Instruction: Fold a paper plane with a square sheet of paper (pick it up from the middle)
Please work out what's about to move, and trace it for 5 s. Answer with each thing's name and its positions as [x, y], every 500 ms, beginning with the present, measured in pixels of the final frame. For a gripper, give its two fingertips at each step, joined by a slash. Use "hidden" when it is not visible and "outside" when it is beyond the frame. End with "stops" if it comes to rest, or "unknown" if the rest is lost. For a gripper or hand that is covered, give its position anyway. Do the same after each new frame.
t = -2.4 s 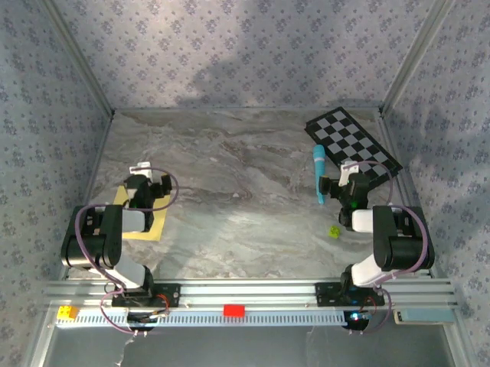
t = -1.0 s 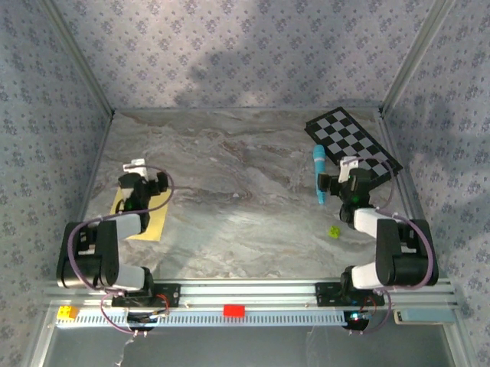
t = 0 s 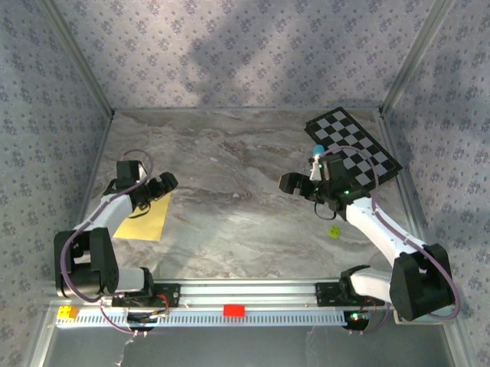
yellow sheet of paper: [139, 213] [139, 213] [154, 209] [207, 205] [210, 206] [213, 207] [216, 209] [219, 210] stops
robot's left gripper: [154, 197]/[173, 183] [150, 208]/[171, 192] [168, 208]/[188, 194] [220, 205]/[240, 192] [205, 197]/[228, 187] [197, 210]/[221, 202] [208, 219]/[230, 206] [194, 199]/[220, 194] [201, 202]/[227, 202] [204, 206]/[229, 208] [205, 210]/[230, 212]
robot's right gripper: [282, 183]/[303, 189] [271, 188]/[293, 195] [269, 190]/[291, 198] [275, 196]/[297, 206] [277, 195]/[299, 205] [275, 198]/[297, 208] [276, 199]/[298, 210] [273, 201]/[295, 212] [271, 205]/[293, 215] stops

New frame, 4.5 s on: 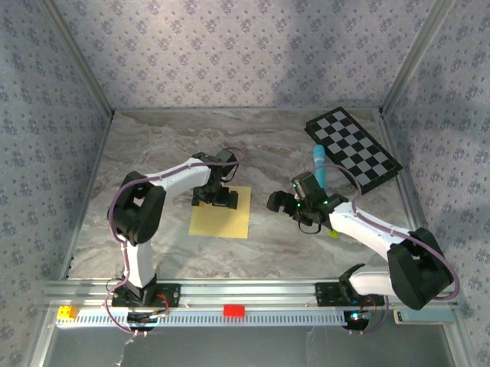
yellow sheet of paper: [221, 211] [221, 211] [222, 211] [222, 211] [223, 207] [245, 191] [256, 203] [256, 209] [251, 211] [247, 211] [245, 211]
robot's left gripper: [204, 206]/[229, 208] [205, 210]/[230, 212] [206, 210]/[231, 212] [207, 210]/[231, 211] [216, 205]/[226, 205] [237, 191]/[245, 189] [250, 205]/[256, 201] [245, 212]/[254, 207] [237, 212]/[248, 208] [231, 213]/[241, 209] [228, 213]/[237, 210]
robot's right gripper: [271, 205]/[294, 214] [271, 206]/[294, 216] [272, 208]/[295, 217] [273, 208]/[296, 217] [274, 207]/[297, 217] [280, 200]/[303, 211] [285, 196]/[304, 207] [279, 202]/[297, 212] [275, 200]/[293, 211] [270, 201]/[290, 211] [270, 202]/[290, 212]

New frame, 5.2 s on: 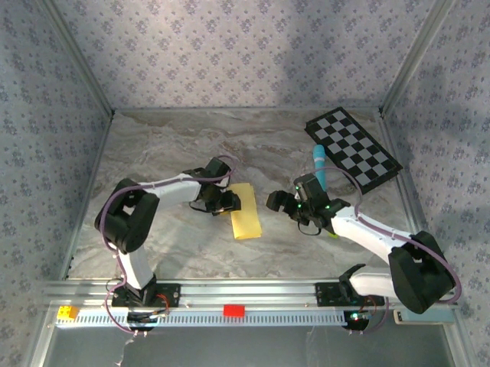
robot's left gripper: [228, 212]/[238, 210] [228, 212]/[239, 210] [228, 213]/[239, 211] [228, 213]/[238, 212] [228, 213]/[238, 212] [227, 213]/[238, 212] [228, 213]/[238, 212] [227, 213]/[238, 212] [229, 203]/[238, 201] [238, 197]/[238, 197] [239, 206]/[239, 206]
robot's right gripper: [269, 203]/[290, 213] [269, 203]/[290, 213] [269, 204]/[290, 213] [269, 204]/[290, 213] [269, 204]/[290, 214] [264, 210]/[272, 213] [252, 206]/[252, 206] stops

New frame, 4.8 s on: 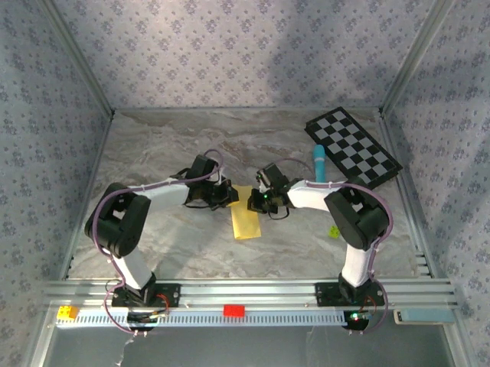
robot's left gripper: [240, 201]/[240, 201] [235, 212]/[235, 212] [237, 208]/[238, 207] [235, 220]/[236, 220] [238, 213]/[238, 213] [235, 227]/[235, 227] [240, 221]/[240, 221] [237, 231]/[237, 231] [238, 230]/[238, 230] [238, 237]/[238, 237] [231, 244]/[231, 244]

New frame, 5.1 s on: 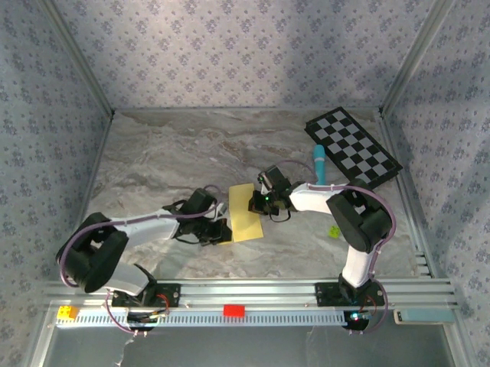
robot's left gripper: [232, 240]/[232, 240] [237, 207]/[237, 207] [234, 207]/[234, 207] [235, 199]/[235, 199] [233, 199]/[233, 199] [231, 191]/[232, 191] [227, 188]/[227, 188] [230, 180]/[231, 180] [233, 199]/[234, 198] [228, 191]/[228, 191] [226, 187]/[226, 187]

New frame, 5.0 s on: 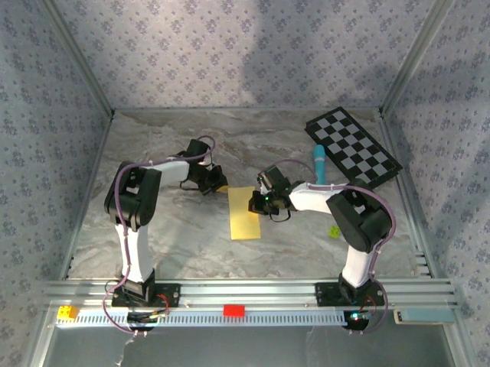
robot's left gripper: [226, 187]/[226, 187] [227, 181]/[228, 181] [234, 211]/[235, 210] [230, 213]/[232, 213] [237, 221]/[238, 221] [233, 225]/[235, 225] [240, 235]/[241, 235] [232, 242]/[234, 242] [225, 214]/[226, 214] [236, 195]/[237, 194] [238, 195]/[239, 195]
robot's right gripper: [251, 210]/[251, 210] [251, 210]/[251, 210] [251, 210]/[252, 210] [251, 210]/[252, 210] [251, 210]/[252, 210] [251, 210]/[251, 210] [251, 210]/[251, 210] [251, 210]/[251, 210] [249, 208]/[254, 208] [263, 216]/[268, 218] [260, 220]/[266, 222]

